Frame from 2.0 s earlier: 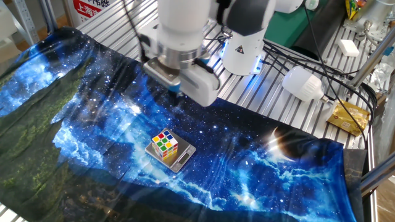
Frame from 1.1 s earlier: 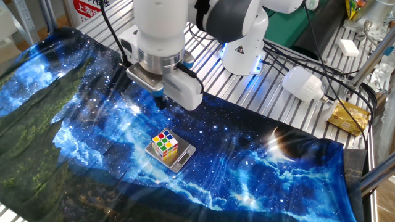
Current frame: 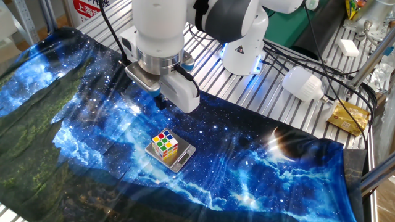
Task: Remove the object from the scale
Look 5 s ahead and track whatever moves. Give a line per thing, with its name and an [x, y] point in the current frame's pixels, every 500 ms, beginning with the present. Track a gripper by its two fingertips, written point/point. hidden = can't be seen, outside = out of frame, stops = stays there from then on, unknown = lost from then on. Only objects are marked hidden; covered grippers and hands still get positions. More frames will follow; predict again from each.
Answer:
gripper: [161, 107]/[161, 107] [162, 108]/[162, 108] [163, 108]/[163, 108] [163, 108]/[163, 108] [162, 111]/[162, 111] [160, 120]/[160, 120] [162, 124]/[162, 124] [161, 137]/[161, 137] [160, 142]/[160, 142] stops

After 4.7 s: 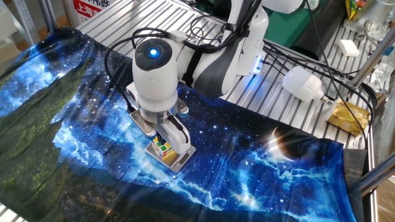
gripper: [163, 143]/[163, 143] [163, 143]/[163, 143] [163, 143]/[163, 143] [163, 143]/[163, 143] [163, 143]/[163, 143] [155, 134]/[172, 153] [156, 135]/[173, 154] stops

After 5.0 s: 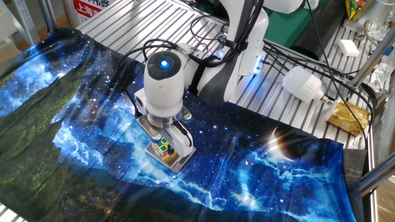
Rubik's cube: [165, 145] [165, 145] [168, 145] [176, 141] [182, 137] [184, 136] [185, 136] [186, 134] [189, 127] [192, 122] [194, 121]
gripper: [157, 137]/[174, 156] [157, 137]/[174, 156] [165, 138]/[175, 150] [173, 134]/[183, 146] [180, 129]/[190, 141] [182, 129]/[192, 142] [182, 129]/[191, 142] [182, 128]/[191, 142] [186, 121]/[195, 133] [189, 114]/[200, 125] [190, 114]/[200, 125]

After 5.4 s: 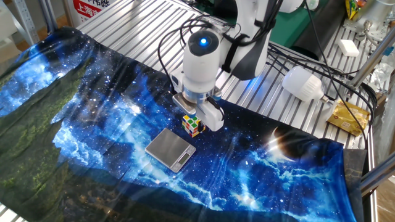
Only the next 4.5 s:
gripper: [190, 119]/[200, 129] [190, 120]/[200, 130] [190, 121]/[200, 131] [190, 121]/[200, 131] [188, 117]/[204, 133] [189, 114]/[205, 131] [190, 107]/[207, 124] [190, 104]/[207, 122] [185, 101]/[203, 120] [177, 103]/[196, 121]

